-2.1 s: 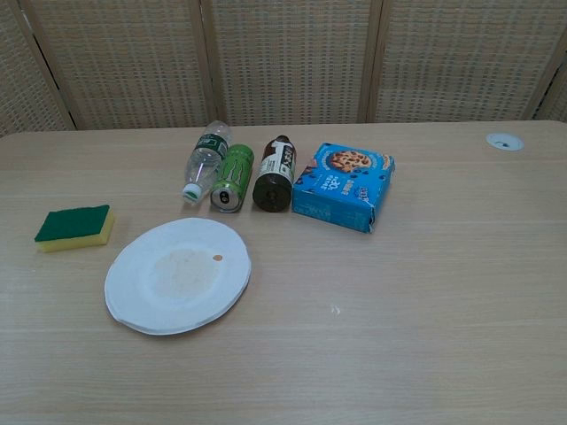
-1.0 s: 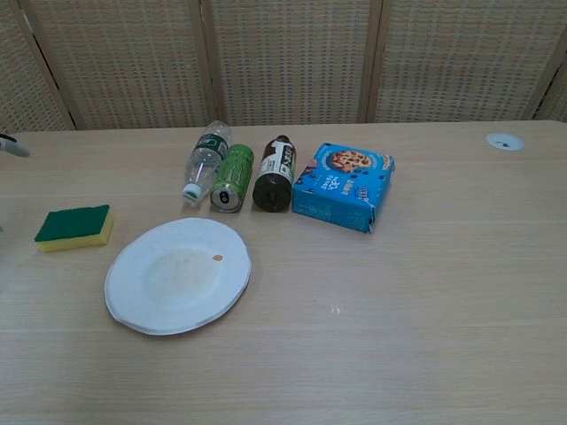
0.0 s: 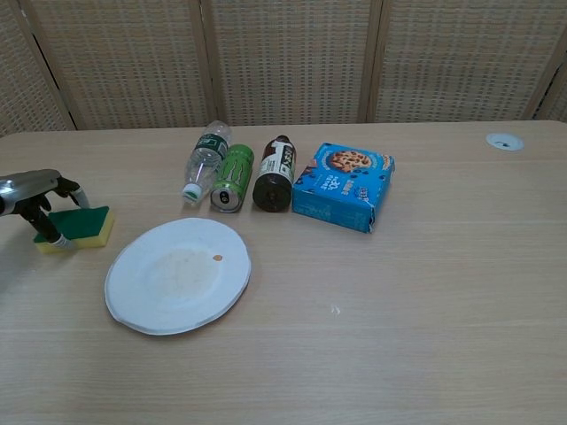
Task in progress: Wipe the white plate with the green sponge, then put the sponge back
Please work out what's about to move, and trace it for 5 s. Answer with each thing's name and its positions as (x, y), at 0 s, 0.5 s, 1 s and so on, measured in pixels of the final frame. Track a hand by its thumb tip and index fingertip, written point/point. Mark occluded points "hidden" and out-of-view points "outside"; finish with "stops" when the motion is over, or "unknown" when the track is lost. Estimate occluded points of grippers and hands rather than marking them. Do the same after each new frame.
green and yellow sponge: (74, 229) (77, 217) (126, 207) (163, 228) (180, 247) (193, 219) (189, 228) (185, 249) (193, 240) (203, 250) (216, 252)
five-fingered robot hand: (74, 247)/(88, 211) (79, 235)/(89, 198) (116, 228)/(141, 191) (144, 247)/(180, 213) (161, 263)/(198, 232) (180, 240)/(209, 204) (177, 246)/(207, 211) (169, 263)/(204, 232) (178, 255)/(213, 223) (188, 267)/(222, 234) (205, 272)/(234, 234)

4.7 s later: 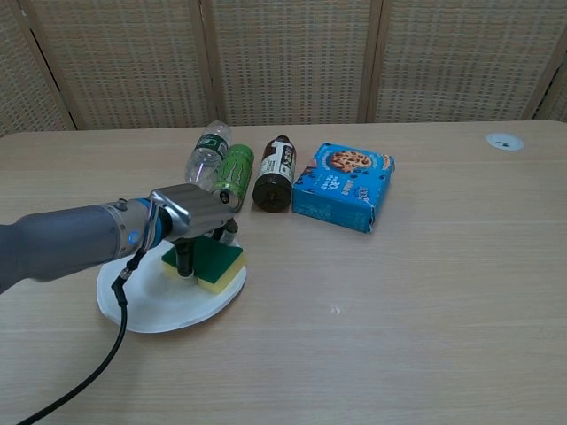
green and yellow sponge: (204, 262) (225, 246) (236, 235) (233, 240) (226, 248) (223, 232) (225, 228) (155, 174) (71, 198) (62, 216) (68, 223)
five-fingered robot hand: (188, 280)/(222, 247) (216, 267)/(242, 226) (234, 257)/(247, 212) (235, 261)/(241, 216) (229, 267)/(234, 224) (225, 251)/(232, 205) (227, 247)/(233, 202) (157, 194)/(164, 149) (71, 215)/(84, 177) (57, 228)/(81, 174) (44, 198)/(68, 125)

